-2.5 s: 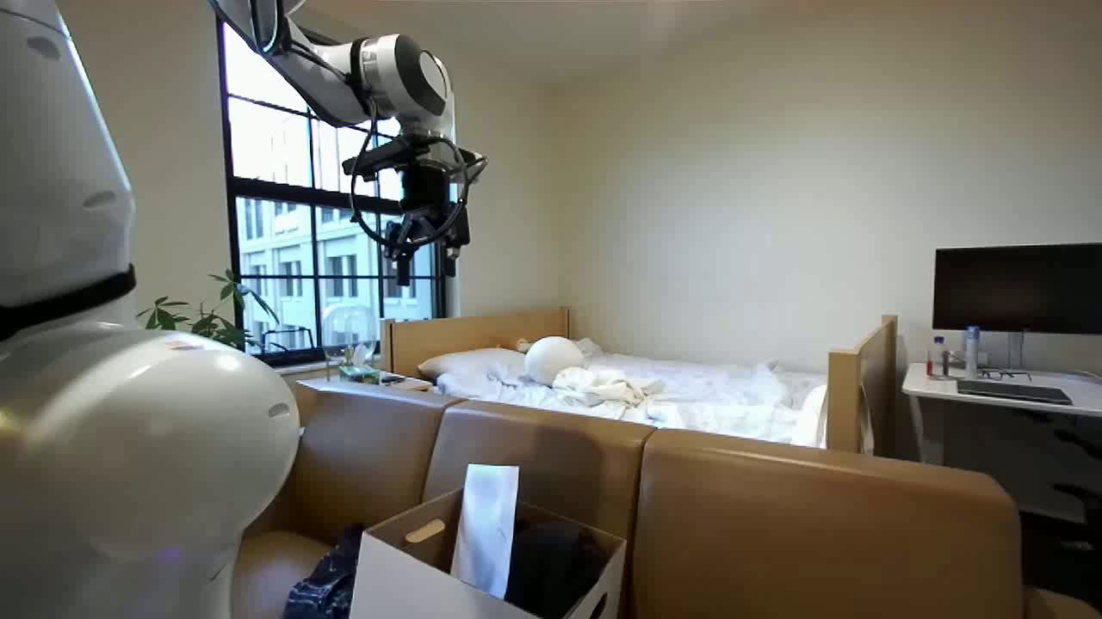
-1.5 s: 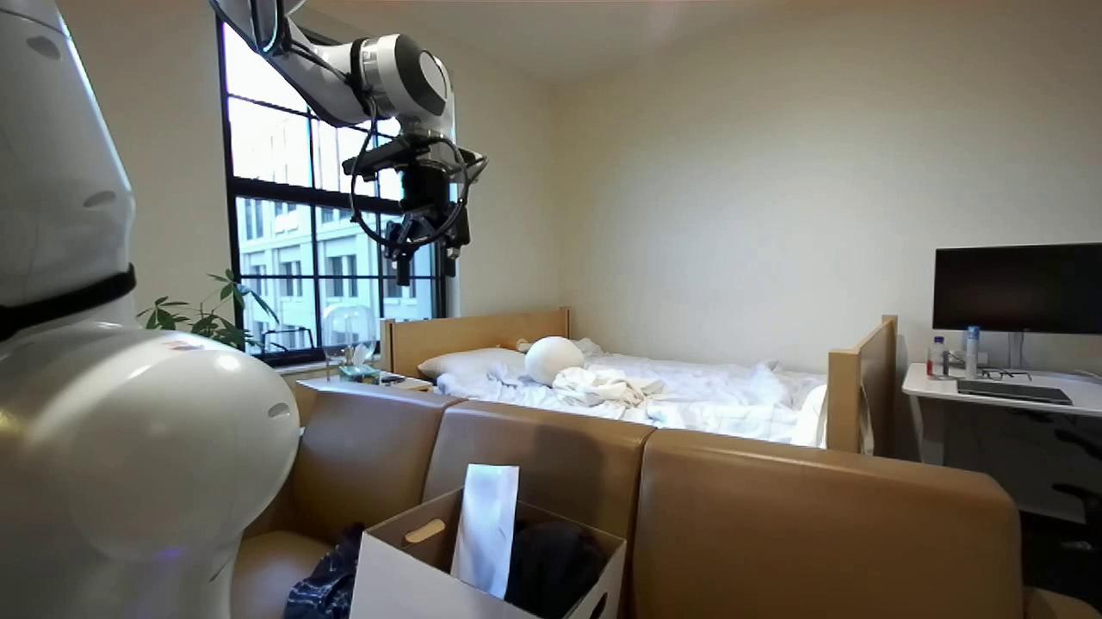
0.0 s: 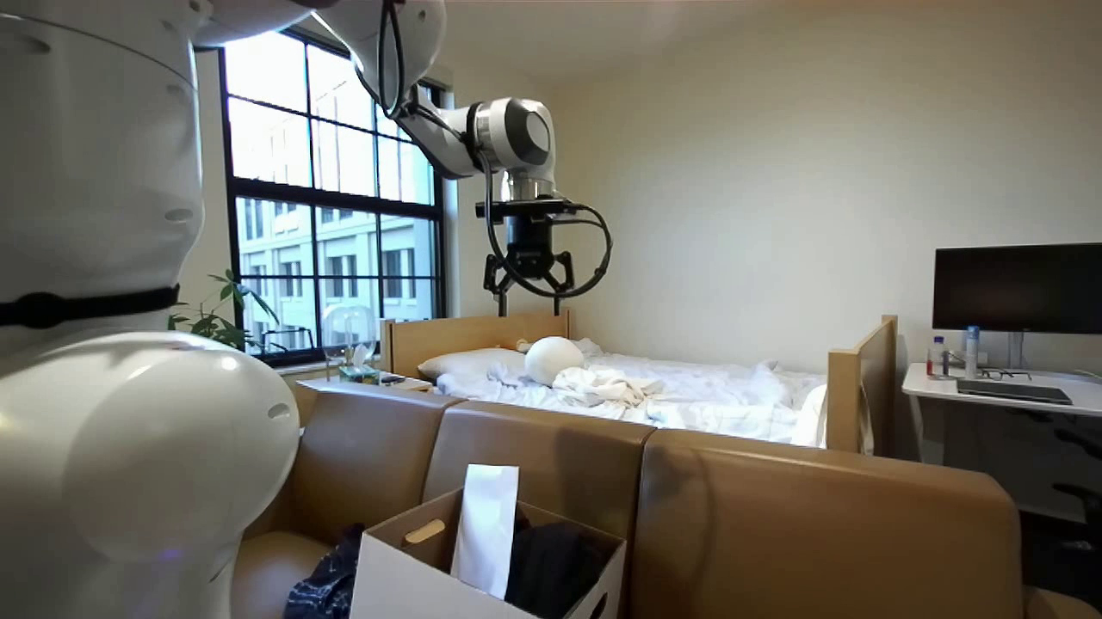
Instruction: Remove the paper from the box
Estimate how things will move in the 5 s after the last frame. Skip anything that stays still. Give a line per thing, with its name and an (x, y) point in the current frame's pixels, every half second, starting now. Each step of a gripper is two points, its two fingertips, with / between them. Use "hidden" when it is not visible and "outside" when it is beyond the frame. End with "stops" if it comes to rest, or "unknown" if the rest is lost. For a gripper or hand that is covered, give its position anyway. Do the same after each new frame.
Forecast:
gripper: (556, 317)/(506, 318) (563, 331)/(514, 332) (562, 343)/(512, 343) (572, 387)/(525, 383) (550, 413)/(511, 407) (535, 429)/(496, 431) (551, 459)/(510, 463) (540, 462)/(498, 463) (529, 470)/(486, 468) (536, 471)/(494, 469) (537, 484)/(496, 481)

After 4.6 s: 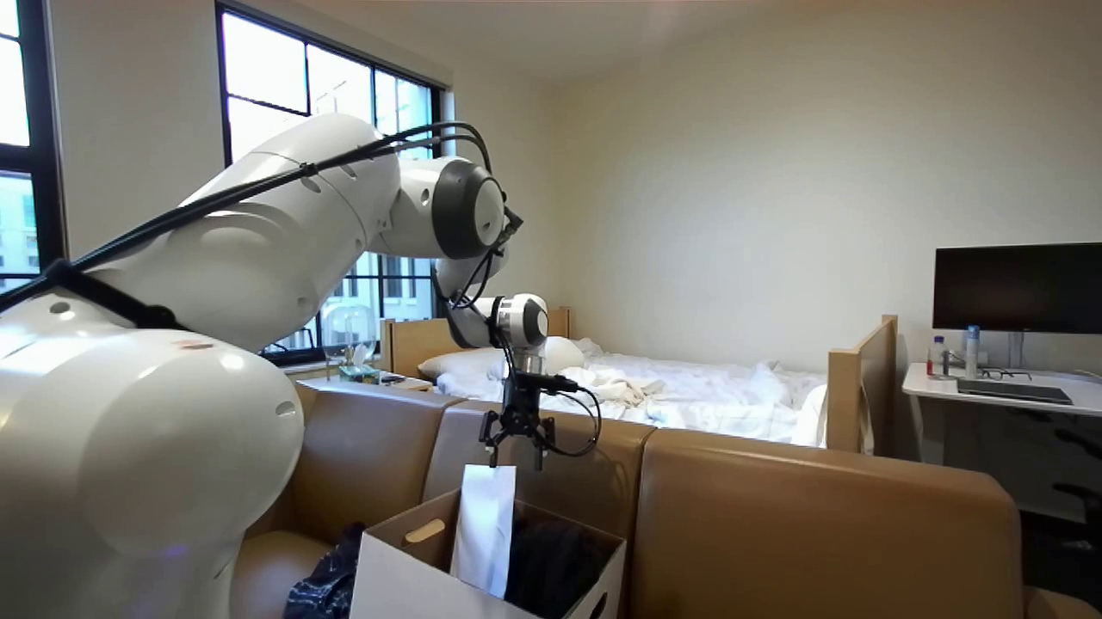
white sheet of paper: (482, 536) (482, 536) (488, 536) (485, 534) (487, 518) (490, 498) (502, 475) (527, 447) (551, 418) (618, 405) (703, 414)
gripper: (537, 470)/(496, 468) (537, 491)/(496, 487) (531, 502)/(504, 500) (509, 498)/(501, 496) (509, 494)/(502, 492) (513, 465)/(505, 464) (505, 430)/(500, 430) (520, 396)/(515, 396) (554, 366)/(549, 365) (622, 343)/(616, 342) (711, 326)/(704, 325)

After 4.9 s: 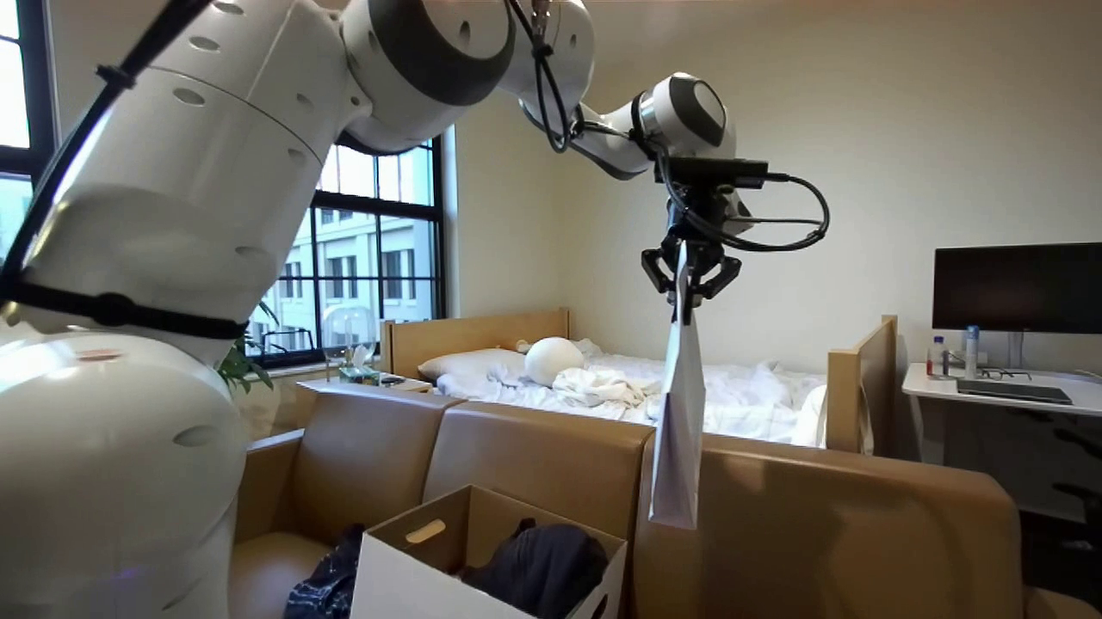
white sheet of paper: (680, 399) (765, 456) (805, 490) (817, 502) (846, 544) (875, 586) hidden hidden hidden hidden hidden
gripper: (688, 321)/(681, 321) (769, 373)/(763, 373) (798, 408)/(792, 408) (798, 408)/(792, 408) (829, 475)/(823, 475) (868, 525)/(862, 524) (880, 518)/(874, 518) (946, 522)/(939, 522) (932, 572)/(925, 571) (933, 612)/(926, 611) outside

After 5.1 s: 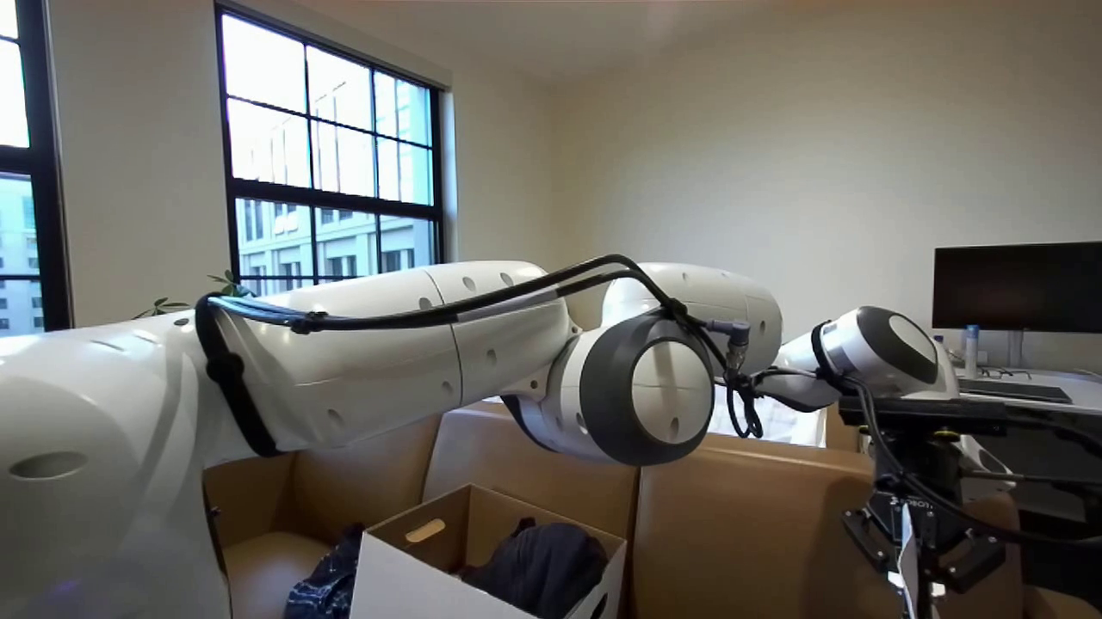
white sheet of paper: hidden hidden hidden hidden hidden (809, 617) (764, 599) (744, 579) (727, 559) (732, 568) (737, 577)
gripper: outside outside outside outside outside outside (804, 582)/(803, 580) (750, 478)/(749, 476) (740, 485)/(740, 483) (753, 507)/(753, 506) (758, 516)/(759, 514)

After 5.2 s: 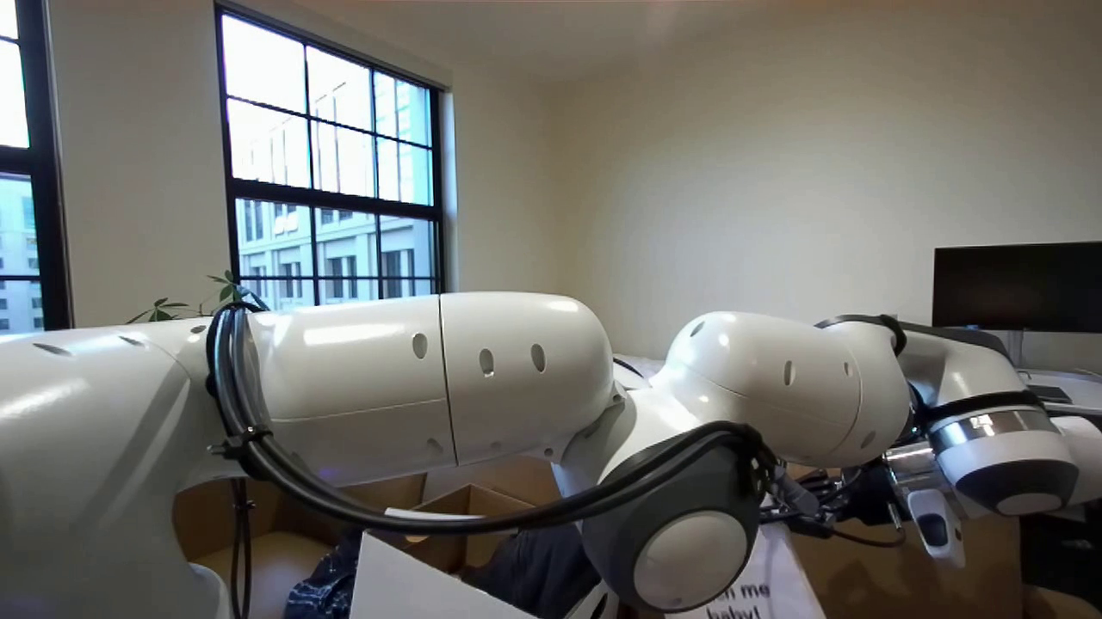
white sheet of paper: (739, 581) (781, 601) (797, 608) stops
gripper: (758, 519)/(760, 512) (758, 523)/(765, 500) (763, 517)/(771, 486) (793, 488)/(792, 467) (820, 497)/(812, 490) (871, 513)/(861, 518) (945, 501)/(914, 493) (978, 484)/(922, 466) (973, 479)/(897, 457) (954, 483)/(865, 458) (948, 484)/(858, 457)

